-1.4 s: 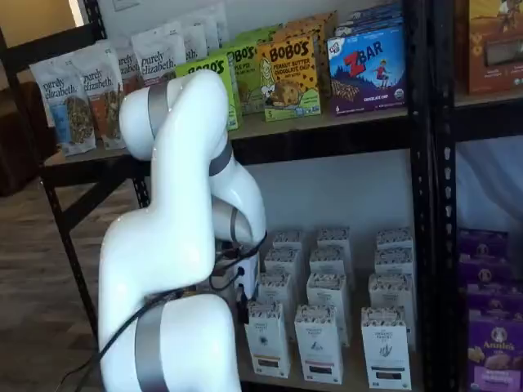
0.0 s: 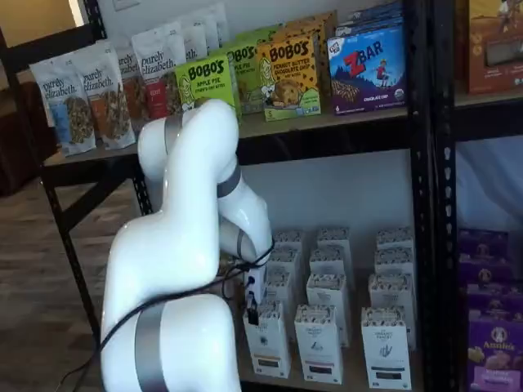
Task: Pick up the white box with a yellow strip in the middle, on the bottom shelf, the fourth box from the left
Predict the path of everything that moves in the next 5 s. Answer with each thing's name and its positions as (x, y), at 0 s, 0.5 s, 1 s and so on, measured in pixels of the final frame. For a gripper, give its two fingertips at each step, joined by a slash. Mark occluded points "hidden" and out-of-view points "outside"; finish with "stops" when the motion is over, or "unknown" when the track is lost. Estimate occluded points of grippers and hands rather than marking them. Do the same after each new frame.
white box with yellow strip: (267, 340) (267, 340) (267, 340) (267, 340) (267, 340) (267, 340) (267, 340) (265, 339) (264, 339) (258, 344) (253, 350)
gripper: (254, 315)/(261, 290) (258, 316)/(265, 291) (261, 318)/(267, 293) (261, 322)/(268, 298) (262, 326)/(269, 302) (264, 324)/(270, 305) (265, 325)/(270, 307) (266, 325)/(270, 311) (263, 323)/(266, 310) (258, 327)/(262, 314) (252, 333)/(257, 320)

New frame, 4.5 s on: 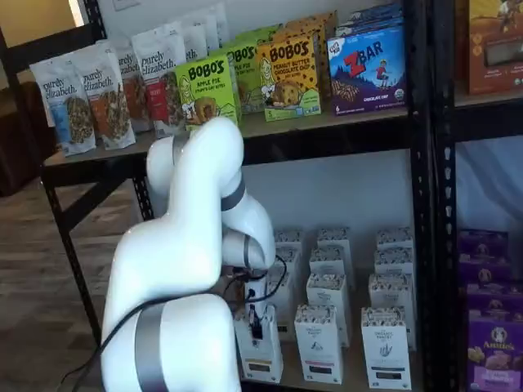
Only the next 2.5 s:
white box with yellow strip: (258, 344) (253, 350) (247, 356) (242, 359) (238, 357) (233, 354)
gripper: (258, 327)/(262, 314) (252, 333)/(257, 320) (247, 342)/(251, 328) (243, 346)/(248, 332) (238, 344)/(243, 329) (233, 334)/(239, 318)

